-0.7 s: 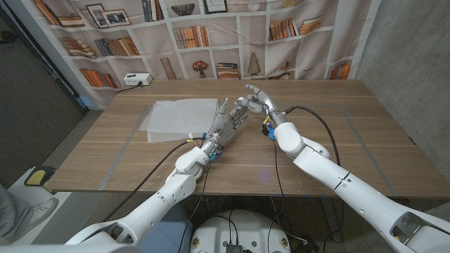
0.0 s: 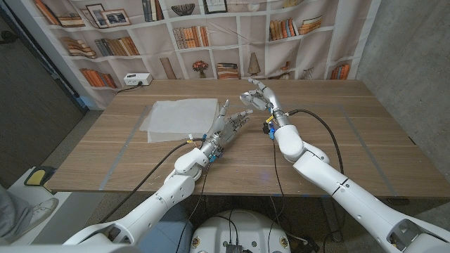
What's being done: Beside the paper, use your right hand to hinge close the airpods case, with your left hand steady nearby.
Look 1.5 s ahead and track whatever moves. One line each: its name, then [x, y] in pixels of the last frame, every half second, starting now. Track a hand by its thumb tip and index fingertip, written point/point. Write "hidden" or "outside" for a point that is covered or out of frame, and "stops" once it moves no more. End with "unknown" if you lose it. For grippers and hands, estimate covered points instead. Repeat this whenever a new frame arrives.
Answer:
left hand: [228, 100]/[252, 111] [222, 101]/[247, 111] [215, 100]/[241, 110] [203, 97]/[231, 104]
right hand: [242, 96]/[249, 80] [245, 92]/[252, 77] [248, 89]/[256, 75] [250, 89]/[257, 75]

